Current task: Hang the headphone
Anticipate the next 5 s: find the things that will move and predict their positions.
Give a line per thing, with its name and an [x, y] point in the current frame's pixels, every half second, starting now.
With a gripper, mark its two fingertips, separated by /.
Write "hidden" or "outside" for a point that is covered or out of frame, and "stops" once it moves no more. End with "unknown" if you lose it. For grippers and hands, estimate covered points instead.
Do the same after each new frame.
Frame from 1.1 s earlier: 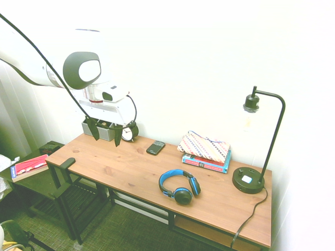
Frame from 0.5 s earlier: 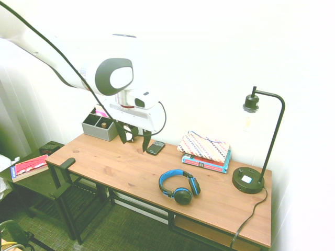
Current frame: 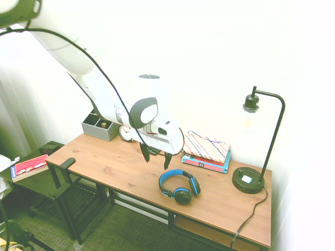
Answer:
blue and black headphones: [180, 187] [180, 187] [180, 187] [176, 185] [157, 174] [137, 164] [110, 161] [62, 178] [57, 192] [59, 196] [63, 199]
gripper: [166, 168]/[149, 161] [173, 178]/[156, 171] [173, 178]/[160, 172] [170, 178]/[163, 175] [169, 177]/[169, 176] [154, 150]/[154, 149] [84, 152]/[84, 152] [47, 169]/[47, 169] [43, 185]/[42, 185] [49, 185]/[48, 185] [51, 190]/[50, 190]

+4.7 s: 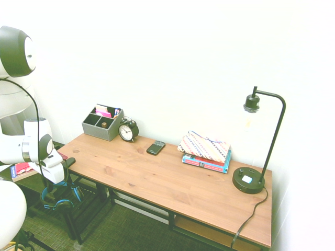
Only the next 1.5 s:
gripper: [51, 189]/[50, 189] [51, 190]/[50, 190] [49, 184]/[46, 181] [69, 151]/[55, 146]

